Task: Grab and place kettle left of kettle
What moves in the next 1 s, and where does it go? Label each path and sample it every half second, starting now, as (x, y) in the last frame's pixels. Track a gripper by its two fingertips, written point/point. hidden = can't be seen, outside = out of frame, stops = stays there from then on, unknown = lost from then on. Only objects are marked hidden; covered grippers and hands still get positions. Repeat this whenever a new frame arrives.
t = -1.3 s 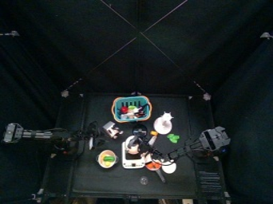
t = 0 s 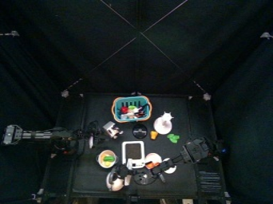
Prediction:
cream toy kettle: (115, 181) (112, 169) (111, 168)
pot with toy vegetables: (107, 159) (105, 153) (104, 152)
robot's right gripper: (115, 170)/(115, 167) (113, 160)/(114, 156) (110, 165)/(112, 157)

